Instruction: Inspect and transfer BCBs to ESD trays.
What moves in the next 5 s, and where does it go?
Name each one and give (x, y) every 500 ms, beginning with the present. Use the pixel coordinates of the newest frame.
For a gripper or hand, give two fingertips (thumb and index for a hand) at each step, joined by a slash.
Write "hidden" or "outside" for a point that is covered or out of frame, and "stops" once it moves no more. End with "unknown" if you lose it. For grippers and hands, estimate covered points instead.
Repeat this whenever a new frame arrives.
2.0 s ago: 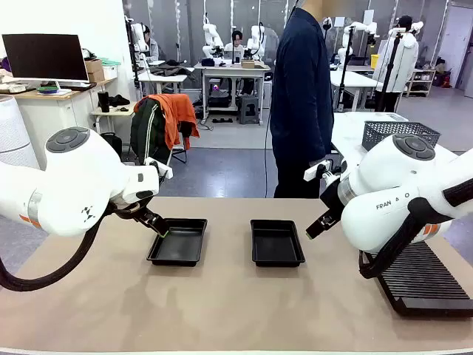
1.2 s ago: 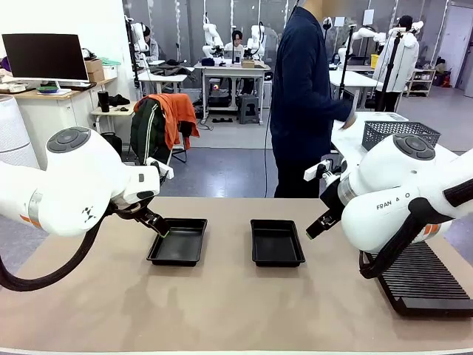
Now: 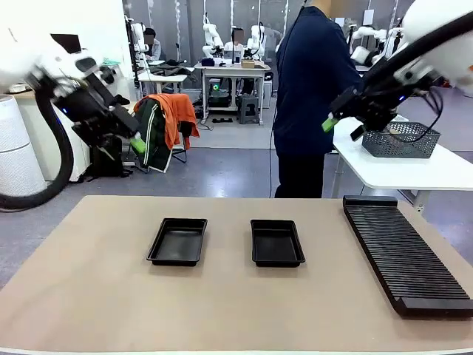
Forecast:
green circuit board: hidden hidden (395, 93) (389, 91) (382, 88) (378, 87) (377, 89) (375, 95) stops
hand on the left: (400, 138)/(406, 141) (405, 133)/(412, 134) (399, 90)/(400, 96) (385, 97)/(386, 102) (372, 103)/(371, 109) (362, 108)/(362, 112) (362, 105)/(362, 109) (369, 96)/(369, 101) (374, 95)/(374, 100) stops
hand on the right: outside outside outside outside outside (368, 88)/(385, 74) (367, 90)/(382, 79) (365, 93)/(374, 93) stops
robot's left gripper: (142, 152)/(118, 157) (118, 111)/(92, 124) (91, 108)/(65, 123) (73, 109)/(46, 126) (66, 101)/(37, 121) (64, 85)/(33, 106) (56, 78)/(24, 99) (51, 73)/(19, 96) (55, 70)/(20, 92) stops
robot's right gripper: (353, 138)/(327, 128) (404, 119)/(379, 95) (455, 118)/(428, 88) outside/(450, 94) outside/(466, 101) outside outside outside/(468, 66) stops

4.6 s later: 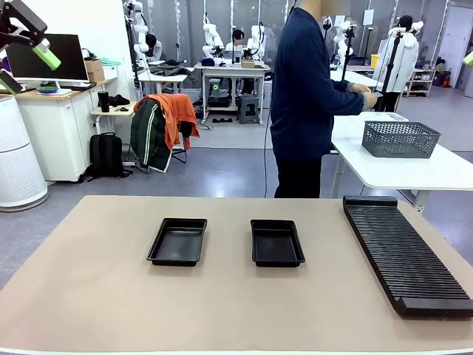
green circuit board: (375, 95) (375, 96) (377, 95) (375, 91) (374, 90) (375, 89) (373, 90) (367, 91) (354, 98) (366, 124) (397, 156)
hand on the left: (375, 95)/(375, 100) (375, 96)/(377, 100) (377, 95)/(380, 100) (377, 91)/(380, 98) (376, 90)/(376, 96) (375, 91)/(375, 95) (375, 90)/(375, 95) (369, 90)/(372, 96) (351, 98)/(355, 105) (307, 131)/(307, 138) (249, 175)/(246, 180)
hand on the right: (363, 91)/(371, 92) (363, 92)/(371, 93) (364, 91)/(371, 92) (365, 91)/(373, 90) (364, 92)/(373, 90) (364, 92)/(372, 90) (363, 92)/(372, 90) (358, 89)/(367, 88) (349, 92)/(356, 93) (364, 117)/(369, 121) (394, 146)/(398, 152)

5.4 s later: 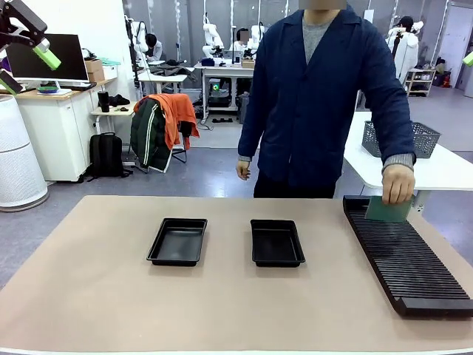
green circuit board: (389, 209) (389, 220) stops
hand on the left: (249, 173)/(245, 179) (252, 174)/(249, 180) (248, 174)/(245, 180) (242, 177)/(239, 182) (237, 180)/(235, 186) (241, 185)/(239, 191) (259, 185)/(257, 191) (296, 171)/(294, 177) (338, 138)/(336, 143) (379, 112)/(378, 118) (402, 122)/(403, 127)
hand on the right: (388, 198)/(386, 203) (387, 212)/(386, 218) (390, 208)/(395, 214) (383, 175)/(397, 179) (336, 166)/(342, 167) (323, 163)/(326, 163) (322, 158)/(325, 159) outside outside outside outside
robot's right gripper: outside/(470, 64) outside/(470, 64) outside/(470, 64) outside/(470, 64) outside/(470, 64) outside/(472, 79) outside outside (446, 150)/(464, 164) (419, 167)/(437, 182) (403, 183)/(419, 199)

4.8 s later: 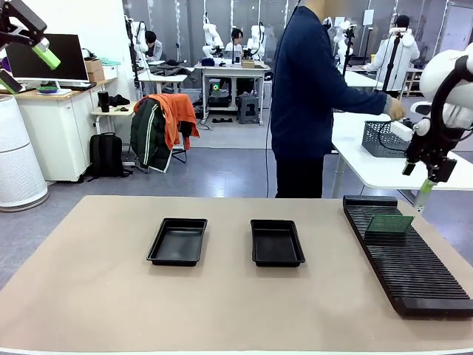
green circuit board: hidden hidden hidden (405, 124) (389, 104) (375, 90) (372, 89) (372, 90) (372, 93) stops
hand on the left: (404, 114)/(402, 120) (401, 134)/(405, 138) (401, 134)/(405, 138) (405, 123)/(407, 129) (393, 100)/(393, 106) (381, 89)/(383, 94) (371, 99)/(372, 103) (365, 98)/(365, 102) (369, 95)/(370, 99) (373, 95)/(374, 99) (373, 95)/(374, 100)
hand on the right: outside outside outside outside (368, 82)/(379, 78) (365, 86)/(378, 80) (364, 89)/(381, 80) (363, 91)/(382, 82) (365, 90)/(375, 87) (363, 90)/(370, 90) (361, 90)/(369, 91)
robot's right gripper: (408, 176)/(424, 191) (399, 191)/(412, 209) (394, 203)/(406, 221) (392, 209)/(402, 229) (391, 214)/(400, 231) (390, 216)/(396, 229) (391, 218)/(396, 228) (391, 220)/(394, 227) (392, 223)/(393, 225) stops

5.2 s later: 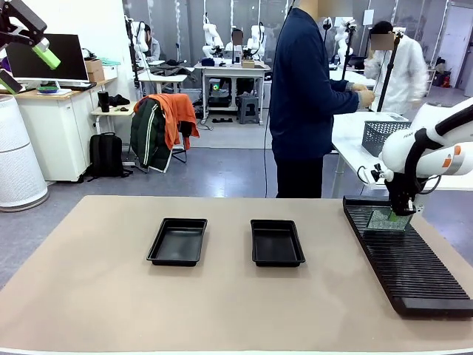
green circuit board: (389, 220) (398, 195) (418, 152) (431, 126) (435, 121) (435, 121) (414, 132) (380, 149) (346, 166) (348, 195) (375, 231)
green circuit board: (371, 96) (371, 98) (369, 91) (368, 89) (364, 90) (358, 99) (363, 126) (378, 162) (392, 199) (398, 220) (398, 232)
hand on the left: (372, 95)/(373, 100) (371, 97)/(374, 104) (375, 89)/(375, 96) (375, 88)/(374, 95) (372, 89)/(370, 96) (358, 97)/(359, 105) (328, 117)/(331, 126) (293, 142)/(293, 150) (258, 167)/(256, 173) (244, 177)/(241, 182) (245, 176)/(242, 182)
hand on the right: (361, 89)/(368, 91) (358, 91)/(366, 92) (355, 93)/(363, 92) (353, 94)/(361, 92) (354, 93)/(362, 91) (355, 97)/(363, 98) (364, 121)/(370, 124) (380, 154)/(382, 158) (396, 187)/(394, 191) (403, 207)/(403, 212) (404, 219)/(410, 225)
robot's right gripper: (393, 220)/(393, 221) (403, 194)/(403, 195) (421, 149)/(422, 149) (438, 123)/(438, 123) (439, 121)/(439, 121) (438, 121)/(438, 121) (433, 123)/(433, 124) (390, 140)/(389, 141) (340, 166)/(339, 166) (345, 202)/(344, 202) (375, 230)/(375, 230)

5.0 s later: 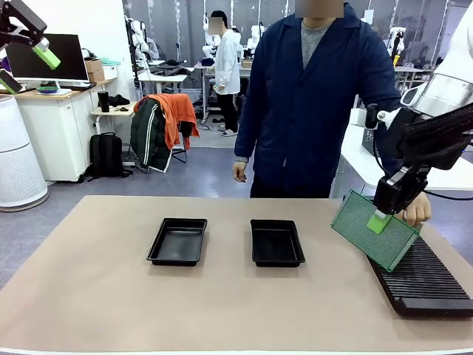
green circuit board: (375, 231) (376, 232) (378, 234) (337, 224) (285, 212) (244, 210) (211, 215) (178, 220) (170, 226) (169, 232) (168, 238)
hand on the left: (245, 176)/(242, 182) (242, 178)/(239, 184) (238, 180)/(236, 186) (245, 185)/(243, 191) (255, 191)/(252, 197) outside outside outside outside outside outside
hand on the right: (404, 219)/(410, 225) (402, 190)/(411, 196) (401, 162)/(412, 168) outside outside outside outside outside outside outside outside
robot's right gripper: (375, 230)/(375, 230) (379, 234)/(378, 234) (379, 234)/(378, 234) (354, 215)/(353, 215) (287, 204)/(287, 204) (232, 209)/(231, 208) (195, 216)/(194, 215) (177, 218)/(177, 218) (174, 224)/(173, 223) (174, 230)/(174, 230) (172, 234)/(171, 233)

